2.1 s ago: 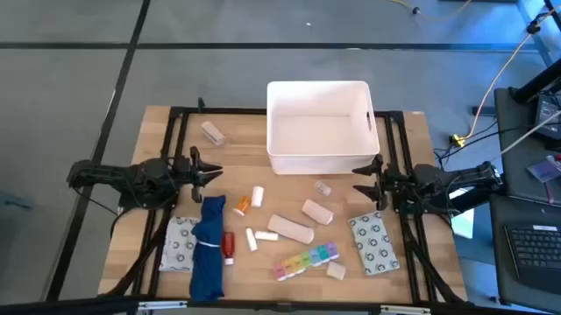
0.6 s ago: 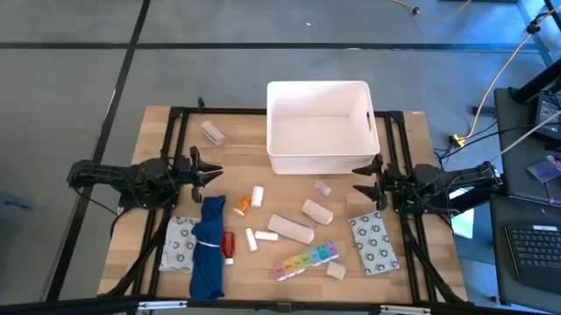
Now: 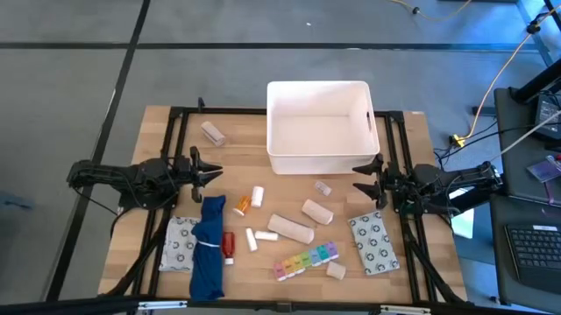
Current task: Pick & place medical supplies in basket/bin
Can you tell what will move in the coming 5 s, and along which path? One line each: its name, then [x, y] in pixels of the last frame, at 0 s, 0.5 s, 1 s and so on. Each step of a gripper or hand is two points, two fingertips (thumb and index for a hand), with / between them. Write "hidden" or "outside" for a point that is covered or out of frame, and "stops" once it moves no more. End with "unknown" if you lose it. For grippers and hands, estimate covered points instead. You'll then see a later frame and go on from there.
robot's left gripper: [223, 168]/[223, 172] [223, 168]/[223, 172] [223, 168]/[223, 172] [223, 169]/[223, 172] [223, 167]/[223, 170] [221, 161]/[222, 164] [220, 158]/[221, 162] [217, 152]/[220, 156] stops
robot's right gripper: [353, 183]/[352, 169] [354, 170]/[356, 158] [359, 161]/[360, 152] [359, 161]/[361, 152] [361, 158]/[362, 150] [383, 144]/[384, 132] [328, 173]/[331, 160] [335, 199]/[339, 190] [332, 203]/[339, 193] [338, 205]/[348, 195] [334, 211]/[343, 200]

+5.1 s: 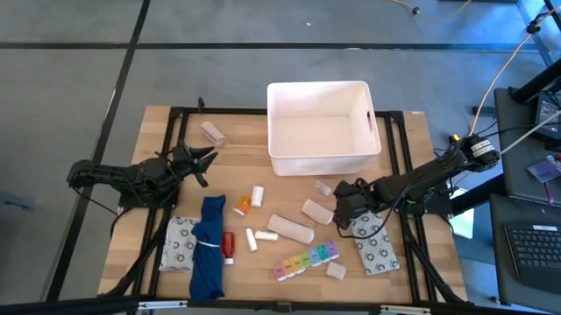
small clear bottle: [323, 188] [323, 188] [323, 188] [323, 188] [323, 188] [323, 188] [322, 189] [320, 190] [317, 191] [317, 169] [336, 118]
robot's right gripper: [334, 212]/[342, 199] [326, 210]/[334, 195] [328, 202]/[337, 189] [331, 201]/[338, 188] [332, 197]/[339, 184] [326, 197]/[332, 184] [322, 200]/[329, 187] [320, 199]/[324, 191] [318, 197]/[321, 191] [312, 182]/[314, 175] [339, 112]/[346, 105]

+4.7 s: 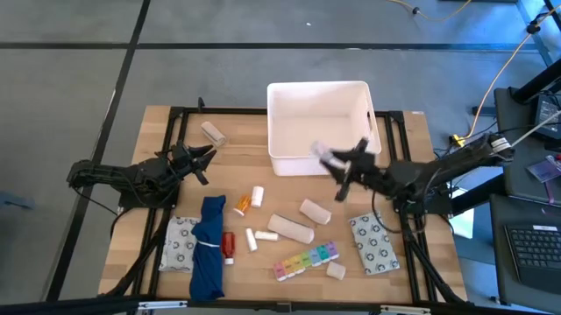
small clear bottle: [323, 152] [345, 95] hidden hidden hidden hidden hidden hidden hidden [335, 130] hidden
robot's right gripper: [320, 157]/[324, 150] [350, 95]/[357, 89] [346, 104]/[350, 97] [345, 120]/[346, 114] [343, 127]/[344, 121] [342, 128]/[344, 121] [342, 128]/[343, 121] [340, 129]/[342, 121] [341, 121]/[344, 113] [312, 127]/[314, 118] [318, 160]/[319, 143]

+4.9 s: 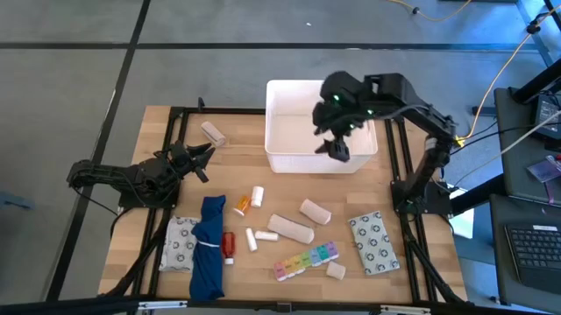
medium beige bandage roll: [315, 212] [315, 212] [315, 212] [315, 212] [306, 190] [286, 134] hidden hidden hidden hidden hidden
robot's right gripper: [316, 154]/[316, 137] [322, 189]/[325, 173] [311, 209]/[315, 196] [316, 220]/[320, 207] [316, 227]/[317, 223] [285, 156]/[285, 150] [296, 103]/[297, 98] [296, 118]/[296, 114] [296, 122]/[296, 114] [292, 122]/[292, 109] [286, 102]/[289, 85]

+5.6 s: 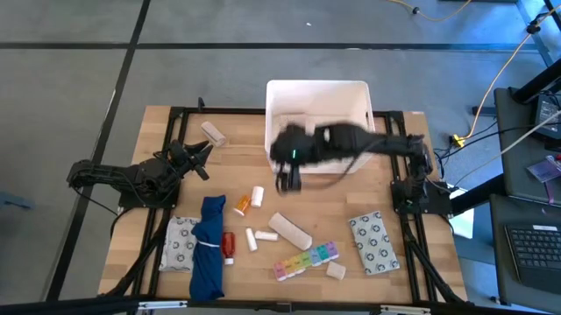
long beige bandage roll: [290, 231] [290, 231] [290, 231] [286, 227] [277, 184] [294, 94] [302, 99] hidden hidden hidden hidden
human hand: outside outside outside outside outside outside [349, 308]/[346, 297] [332, 296]/[336, 287] [322, 289]/[327, 278] [321, 288]/[324, 274] outside
robot's right gripper: [274, 172]/[277, 152] [282, 225]/[287, 208] [293, 242]/[298, 227] [298, 238]/[300, 231] [283, 196]/[284, 189] [302, 96]/[305, 89] [308, 105]/[309, 99] [303, 123]/[303, 118] [299, 123]/[299, 117] [302, 120]/[302, 106] [299, 105]/[303, 88]

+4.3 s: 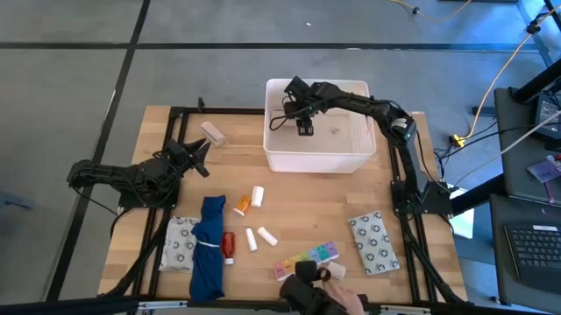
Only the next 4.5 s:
robot's right gripper: [299, 123]/[298, 112] [301, 111]/[303, 95] [298, 114]/[308, 97] [316, 224]/[322, 206] [327, 283]/[333, 265] [331, 282]/[334, 269] [335, 270]/[335, 270] [348, 268]/[349, 266] [343, 271]/[347, 269] [324, 282]/[339, 272]

